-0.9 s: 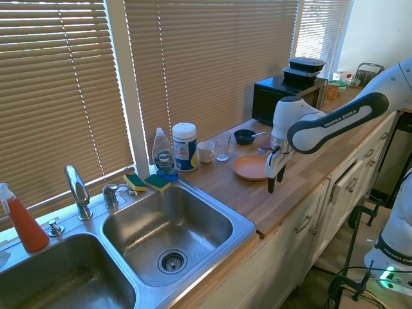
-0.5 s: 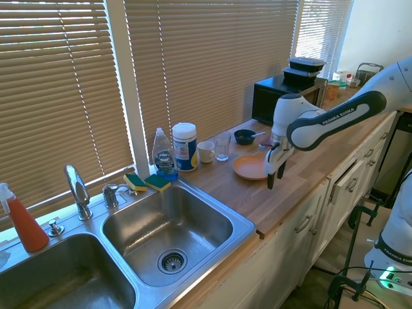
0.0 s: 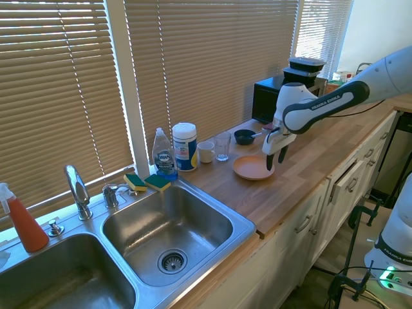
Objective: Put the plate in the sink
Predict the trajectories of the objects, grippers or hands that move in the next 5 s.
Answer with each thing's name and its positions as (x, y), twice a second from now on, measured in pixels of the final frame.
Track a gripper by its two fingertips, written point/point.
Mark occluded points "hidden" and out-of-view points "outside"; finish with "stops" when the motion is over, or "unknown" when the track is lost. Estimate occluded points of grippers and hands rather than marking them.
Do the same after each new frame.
orange plate: (254, 167) (254, 167) (254, 167) (254, 167) (251, 170) (249, 172) (246, 173) (237, 172) (216, 174) (193, 197) (171, 221)
gripper: (279, 162)/(268, 169) (270, 154)/(261, 159) (262, 160)/(255, 164) (259, 163)/(253, 167) (257, 165)/(253, 167) (255, 167)/(251, 168) (252, 168)/(251, 168) (244, 163)/(244, 163) (226, 164)/(226, 164) (210, 177)/(210, 177) (180, 206)/(180, 206)

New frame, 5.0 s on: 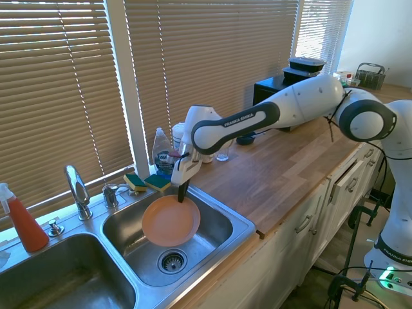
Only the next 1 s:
orange plate: (171, 221) (170, 239) (169, 256)
gripper: (180, 206)/(180, 206) (176, 234)/(176, 234) (176, 238)/(176, 238)

